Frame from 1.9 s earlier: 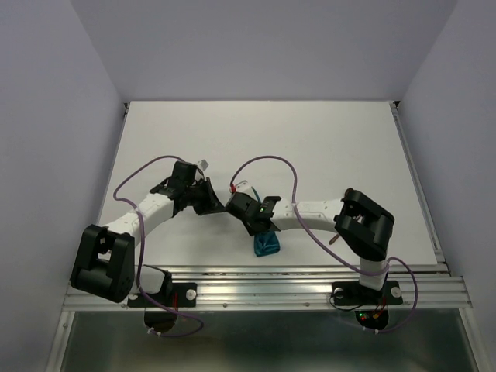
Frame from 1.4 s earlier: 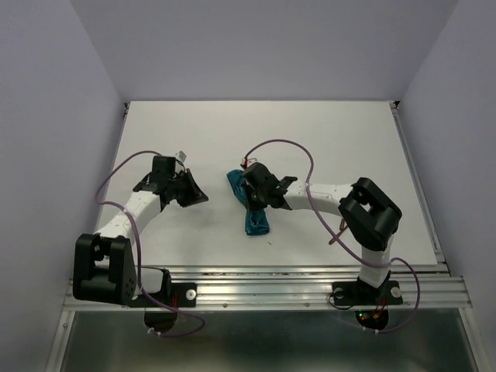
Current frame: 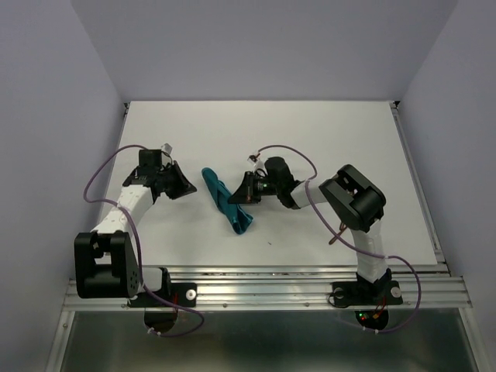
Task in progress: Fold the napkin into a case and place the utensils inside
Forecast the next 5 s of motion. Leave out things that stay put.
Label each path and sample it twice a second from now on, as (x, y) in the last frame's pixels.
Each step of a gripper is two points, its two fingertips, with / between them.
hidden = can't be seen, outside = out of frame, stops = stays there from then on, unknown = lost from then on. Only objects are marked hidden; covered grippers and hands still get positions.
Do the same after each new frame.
teal napkin: (227, 202) (230, 200) (234, 198) (236, 198) (236, 198) (238, 198) (246, 192) (255, 191) stops
brown wooden spoon: (346, 209) (346, 209) (346, 209) (346, 209) (346, 209) (346, 209) (346, 209) (346, 209) (346, 209) (342, 203) (337, 194)
robot's left gripper: (195, 189)/(195, 189) (209, 182)/(209, 182) (221, 171)/(221, 171) (231, 168)/(231, 168) (229, 165)/(229, 165) (226, 173)/(226, 173) (222, 175)/(222, 175) (213, 153)/(214, 152) (214, 156)/(216, 155) (215, 158)/(218, 157) (217, 159)/(219, 159)
robot's right gripper: (228, 201)/(228, 201) (231, 200)/(231, 200) (232, 198)/(234, 199) (238, 194)/(249, 196) (250, 202)/(251, 202) (253, 216)/(253, 216) (267, 200)/(268, 200) (296, 170)/(316, 171) (334, 204)/(348, 213) (330, 207)/(341, 214) (307, 176)/(317, 182)

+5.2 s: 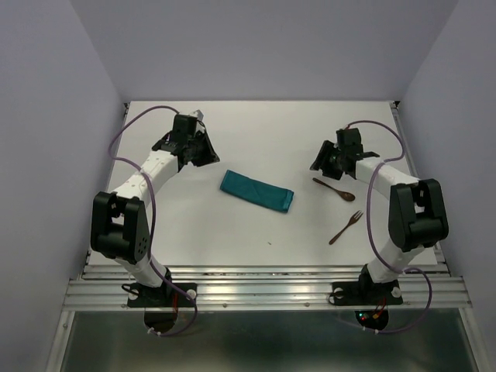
brown wooden spoon: (335, 190) (335, 190) (333, 190) (323, 189) (298, 187) (283, 188) (281, 192) (277, 192) (269, 190) (264, 187) (261, 186)
robot's left gripper: (217, 160)/(219, 159) (220, 161)/(223, 160) (222, 163)/(224, 162) (219, 173)/(221, 173) (213, 173)/(215, 172) (214, 175)/(216, 174) (219, 178)/(221, 177) (221, 179)/(223, 179) (225, 179)/(226, 178) (227, 178)/(229, 177) (228, 177)/(230, 176)
robot's right gripper: (310, 168)/(321, 173) (323, 184)/(339, 185) (330, 187)/(333, 187) (323, 188)/(323, 188) (293, 181)/(294, 180) (281, 186)/(282, 185) (279, 191)/(279, 190) (275, 193)/(275, 193) (267, 190)/(267, 189) (261, 186)/(261, 185) (259, 185)/(260, 182)

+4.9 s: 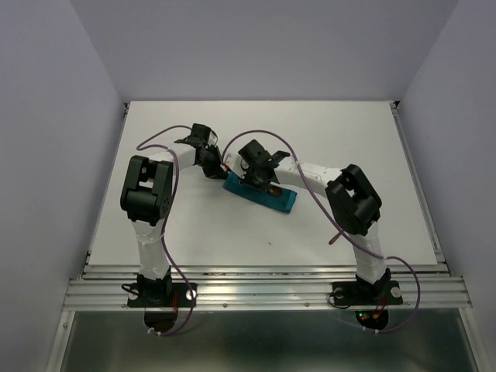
brown wooden fork: (346, 228) (346, 228) (346, 228) (346, 228) (346, 228) (346, 228) (346, 228) (346, 228) (346, 228) (343, 220) (336, 204)
robot's right gripper: (259, 185)/(259, 184) (260, 185)/(261, 181) (262, 186)/(264, 180) (264, 188)/(265, 187) (263, 187)/(264, 186) (262, 187)/(264, 182) (270, 183)/(276, 174) (322, 172)/(343, 174) (330, 217)/(349, 233) (316, 213)/(333, 227) (305, 176)/(324, 185)

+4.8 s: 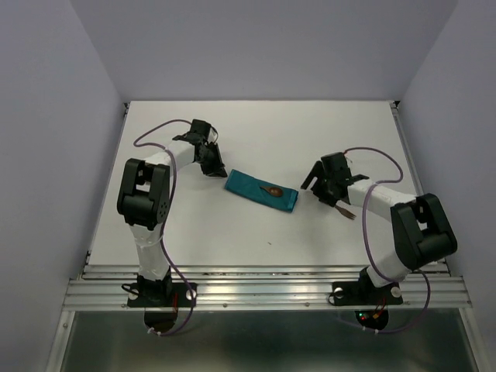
brown wooden fork: (336, 205) (336, 202) (336, 202) (326, 197) (321, 187) (311, 193) (300, 200) (292, 206) (290, 206) (285, 203) (276, 199)
robot's right gripper: (303, 186)/(320, 197) (318, 176)/(334, 179) (324, 197)/(336, 197) (324, 191)/(326, 191) (315, 183)/(323, 183) (324, 182)/(324, 182) (292, 185)/(292, 185) (285, 201)/(285, 201) (284, 202)/(284, 202) (277, 201)/(277, 200) (267, 198)/(267, 198)

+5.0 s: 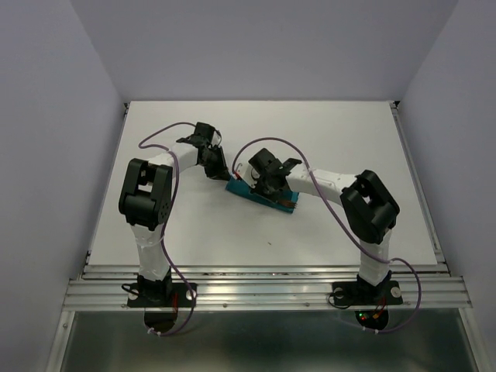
brown wooden fork: (276, 199) (273, 198) (271, 198) (271, 198) (270, 198) (268, 196) stops
robot's right gripper: (268, 198)/(268, 198) (264, 197)/(266, 193) (269, 198)/(272, 191) (274, 203)/(277, 197) (272, 200)/(275, 195) (272, 198)/(273, 197) (266, 193)/(267, 192) (266, 198)/(268, 194) (269, 191)/(271, 188) (273, 193)/(273, 193) (270, 198)/(270, 198)

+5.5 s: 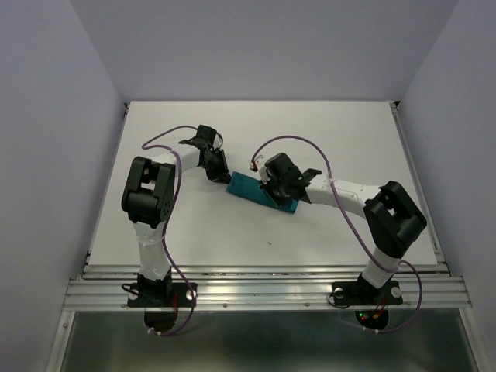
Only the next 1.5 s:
robot's left gripper: (230, 182)/(232, 182) (230, 183)/(232, 182) (230, 182)/(232, 182) (209, 164)/(224, 161)
robot's right gripper: (272, 197)/(272, 197) (274, 195)/(274, 195) (273, 199)/(273, 199) (304, 159)/(331, 159)

